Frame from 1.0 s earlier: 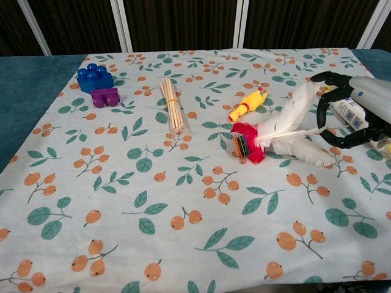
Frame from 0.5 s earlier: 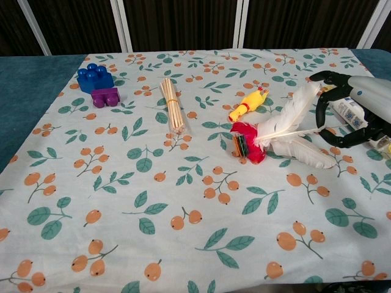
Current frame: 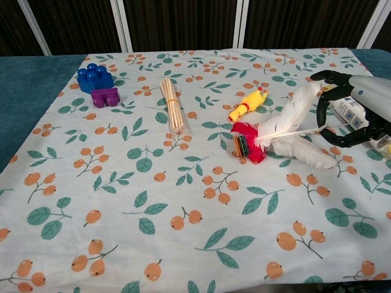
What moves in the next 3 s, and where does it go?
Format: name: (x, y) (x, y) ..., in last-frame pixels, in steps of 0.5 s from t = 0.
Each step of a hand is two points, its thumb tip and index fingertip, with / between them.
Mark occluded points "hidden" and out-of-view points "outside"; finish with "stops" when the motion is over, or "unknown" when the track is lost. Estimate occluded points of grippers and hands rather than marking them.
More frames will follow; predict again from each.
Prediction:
white feather shuttlecock with red base: (279, 134) (276, 131) (266, 124) (248, 117) (231, 113) (225, 112) (224, 112)
right robot hand: (321, 131)/(321, 125) (310, 124)/(311, 116) (277, 109)/(274, 95) (236, 108)/(232, 93) (211, 115)/(190, 84) (206, 111)/(173, 58) (269, 74)/(245, 18)

